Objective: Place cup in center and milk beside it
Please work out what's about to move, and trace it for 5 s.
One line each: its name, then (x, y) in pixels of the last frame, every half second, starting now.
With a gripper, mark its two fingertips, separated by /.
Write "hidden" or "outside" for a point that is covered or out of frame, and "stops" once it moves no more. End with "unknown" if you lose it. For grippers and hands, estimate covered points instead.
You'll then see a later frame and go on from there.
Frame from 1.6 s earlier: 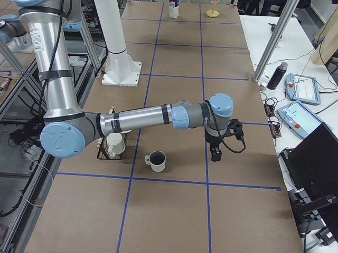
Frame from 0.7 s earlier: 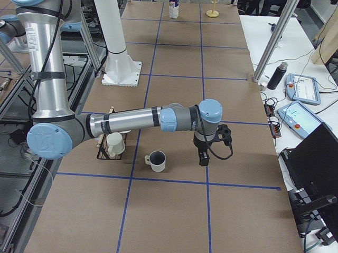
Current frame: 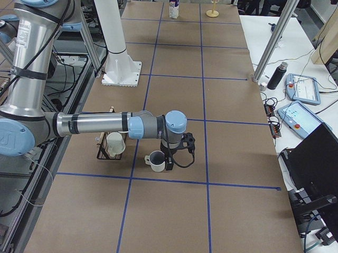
white mug with dark interior: (157, 161) (157, 161) (157, 161) (158, 157) (169, 119) (183, 94) (200, 77) (207, 70) stops
left gripper: (169, 170)/(169, 164) (168, 170)/(167, 165) (168, 171)/(165, 166) (168, 167)/(165, 162) (173, 126)/(173, 121) (185, 99)/(186, 95) (200, 80)/(201, 76) (208, 73)/(209, 69) (212, 73)/(213, 69) (214, 73)/(216, 69) (214, 75)/(215, 71)

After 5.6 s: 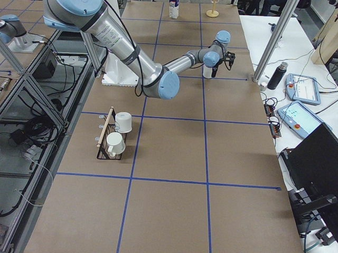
blue and white milk carton: (174, 8) (185, 9) (196, 10) (206, 13) (208, 30) (210, 47) (211, 55) stops
left gripper: (213, 77)/(214, 73) (214, 81)/(216, 77) (215, 84)/(217, 80) (216, 88)/(217, 84) (213, 98)/(215, 93) (211, 107)/(212, 103) (211, 114)/(213, 110) (214, 120)/(216, 116) (221, 140)/(224, 137) (226, 154)/(230, 151) (226, 154)/(231, 151)
right gripper: outside outside outside outside outside (215, 46)/(215, 42) (212, 34)/(211, 30) (204, 12)/(204, 9) outside outside outside

